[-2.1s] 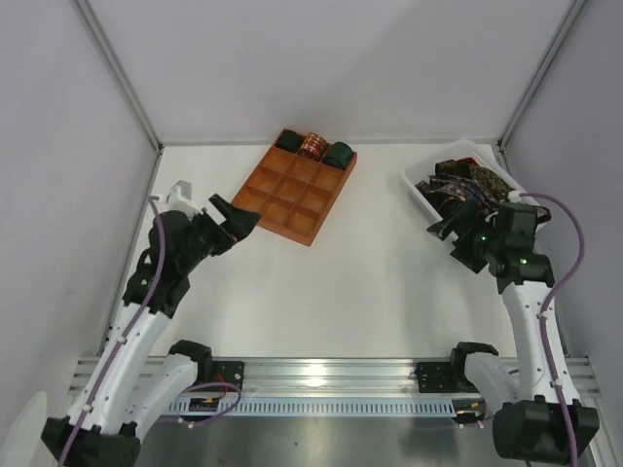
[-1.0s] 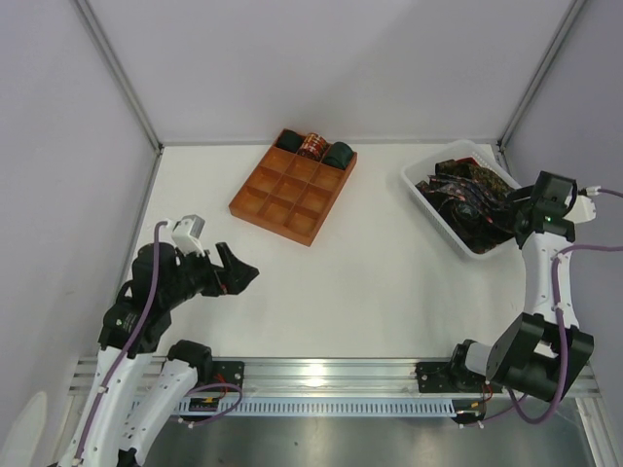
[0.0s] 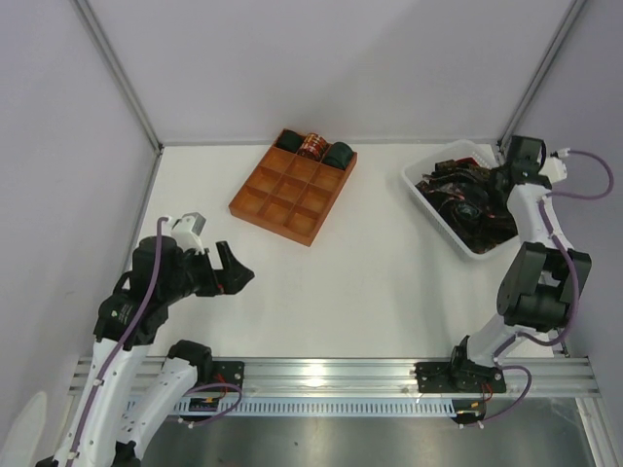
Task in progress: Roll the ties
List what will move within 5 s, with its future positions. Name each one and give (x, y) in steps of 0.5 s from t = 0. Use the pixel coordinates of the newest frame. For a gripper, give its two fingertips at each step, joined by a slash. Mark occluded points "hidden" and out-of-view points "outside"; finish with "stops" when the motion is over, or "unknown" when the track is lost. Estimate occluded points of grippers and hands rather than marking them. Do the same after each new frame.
dark floral tie: (463, 185) (399, 122) (289, 172) (254, 273) (305, 311) (310, 296) stops
robot's left gripper: (222, 273)/(252, 272) (218, 262)/(249, 261) (157, 236)/(194, 234) (139, 243)/(176, 239) (219, 249)/(237, 244) (247, 274)/(247, 274) (241, 276)/(241, 276) (209, 281)/(234, 263) (199, 282)/(221, 260) (207, 294)/(224, 274) (211, 281)/(213, 278)
robot's right gripper: (496, 179)/(496, 179) (390, 79)/(390, 79) (226, 164)/(226, 164) (263, 269)/(263, 269) (349, 339)/(350, 339) (361, 318)/(371, 318) (364, 290)/(391, 289) (346, 289)/(372, 288) (343, 286)/(367, 285) (354, 278)/(378, 279) (352, 279)/(376, 279)

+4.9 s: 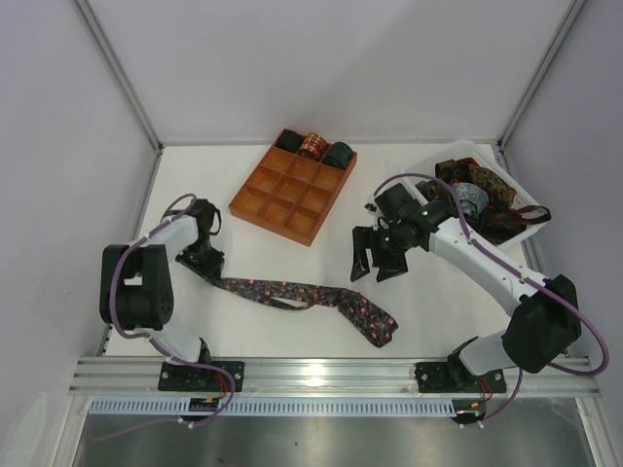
dark floral tie: (313, 297) (286, 278) (260, 263) (253, 263) (253, 261) (251, 258) (250, 248) (278, 248) (305, 280) (311, 280) (317, 279)
robot's left gripper: (211, 283)/(216, 278) (194, 228)/(194, 228) (173, 203)/(173, 203) (171, 204)/(171, 204) (175, 199)/(175, 199) (176, 194)/(176, 194) (165, 180)/(165, 180) (148, 188)/(148, 188) (175, 257)/(177, 256) (150, 273)/(177, 249) (179, 266)/(203, 248)
robot's right gripper: (353, 279)/(376, 279) (346, 280)/(368, 280) (323, 274)/(341, 278) (307, 271)/(320, 270) (308, 282)/(320, 280) (308, 296)/(318, 295) (319, 297)/(319, 297) (335, 300)/(335, 300) (349, 292)/(352, 292) (363, 265)/(370, 264) (360, 291)/(367, 292)

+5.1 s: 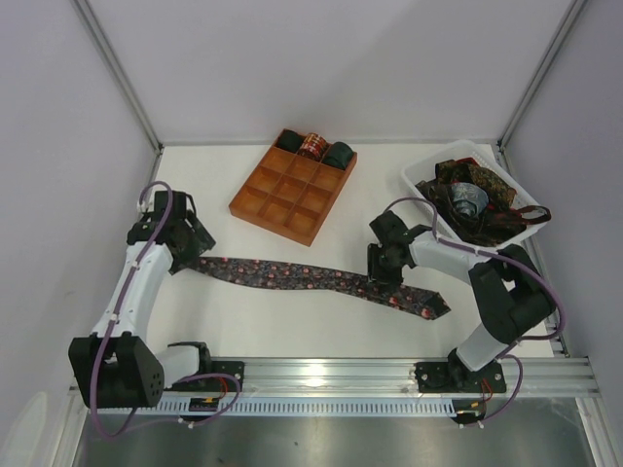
robot's left gripper: (184, 265)/(207, 248) (207, 258)/(208, 257) (206, 262)/(206, 262) (193, 268)/(193, 268) (190, 270)/(190, 270) (189, 272)/(189, 272) (187, 273)/(187, 273) (187, 276)/(187, 276) (177, 275)/(194, 257) (223, 271)/(223, 271) (252, 296)/(252, 296)
robot's right gripper: (369, 287)/(380, 289) (384, 271)/(405, 273) (389, 274)/(413, 281) (401, 273)/(421, 284) (396, 294)/(411, 300) (400, 295)/(407, 297) (404, 293)/(404, 293) (412, 269)/(412, 269) (397, 277)/(416, 280) (312, 228)/(312, 228) (262, 244)/(262, 244)

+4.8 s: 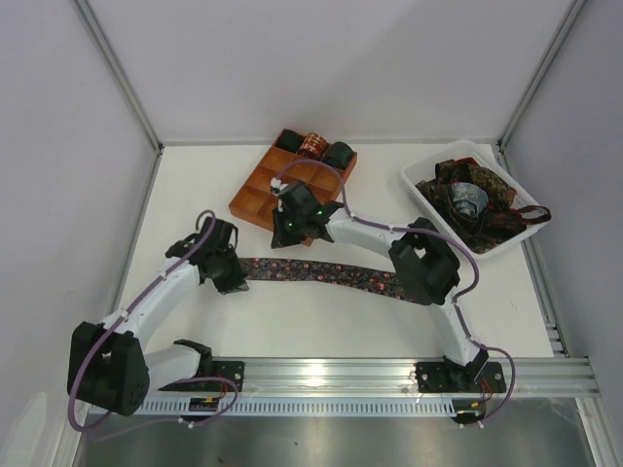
dark floral tie: (317, 273) (321, 273) (329, 277) (334, 281) (332, 281) (331, 285) (331, 285) (331, 285) (331, 285) (331, 285) (337, 285)
robot's left gripper: (246, 287)/(246, 287) (249, 292)/(249, 292) (254, 285)/(254, 285) (256, 277)/(256, 277) (232, 268)/(233, 268) (217, 269)/(217, 269) (230, 287)/(232, 285) (221, 266)/(228, 261) (199, 264)/(215, 248) stops
robot's right gripper: (274, 246)/(274, 246) (266, 246)/(266, 246) (268, 256)/(268, 256) (273, 266)/(273, 266) (264, 255)/(264, 255) (257, 268)/(257, 268) (264, 262)/(266, 262) (283, 248)/(297, 243) (343, 240)/(365, 245) (351, 276)/(351, 276) (365, 284)/(365, 284)

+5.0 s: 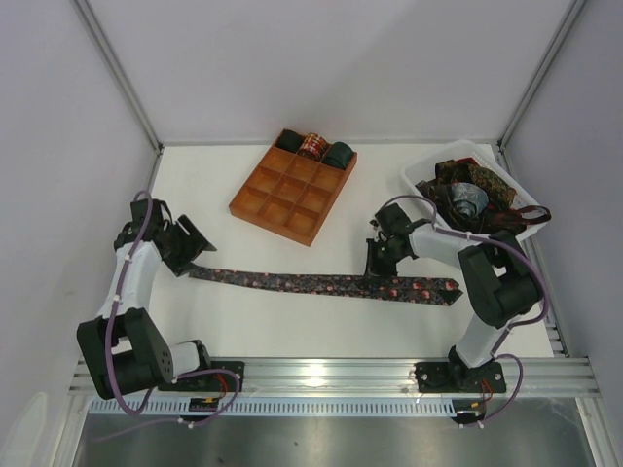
dark floral tie: (337, 285) (379, 291) (380, 291) (380, 291) (380, 291) (380, 291) (380, 291) (380, 291) (380, 291) (380, 291) (383, 295)
robot's left gripper: (197, 266)/(214, 249) (208, 259)/(223, 244) (224, 266)/(235, 255) (225, 269)/(236, 259) (231, 266)/(238, 260) (232, 267)/(234, 266) (232, 271)/(233, 269) (218, 279)/(233, 268) (276, 290)/(276, 290) (294, 290)/(294, 290) (292, 285)/(293, 283)
robot's right gripper: (365, 284)/(365, 284) (401, 290)/(405, 291) (309, 260)/(316, 261) (274, 259)/(274, 259) (270, 266)/(270, 266) (262, 269)/(262, 269) (259, 273)/(259, 273) (286, 263)/(286, 263) (304, 260)/(304, 260) (302, 269)/(302, 269) (305, 274)/(305, 274)

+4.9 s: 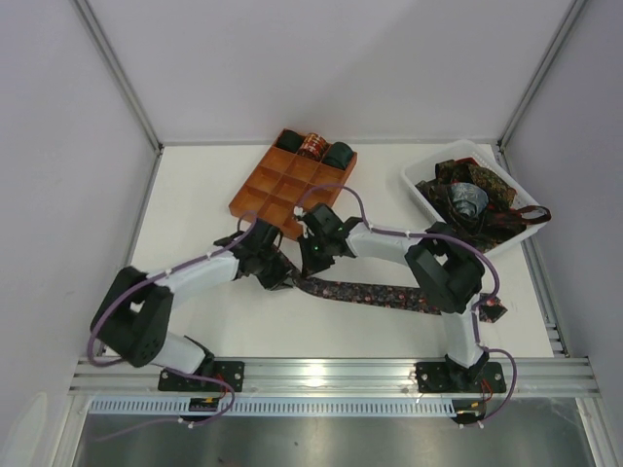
robot's left gripper: (292, 285)/(293, 283) (239, 272)/(252, 261) (215, 268)/(235, 253) (201, 266)/(226, 252) (212, 284)/(234, 269) (220, 290)/(238, 278) (221, 291)/(238, 279) (223, 290)/(238, 279) (222, 281)/(234, 274) (220, 273)/(234, 268) (231, 290)/(241, 284)
robot's right gripper: (305, 274)/(305, 274) (288, 252)/(288, 252) (269, 247)/(269, 247) (258, 275)/(258, 275) (275, 263)/(275, 263) (270, 294)/(270, 294) (265, 284)/(265, 284) (265, 291)/(265, 291) (266, 291)/(266, 291) (266, 291)/(266, 291) (273, 292)/(273, 292)

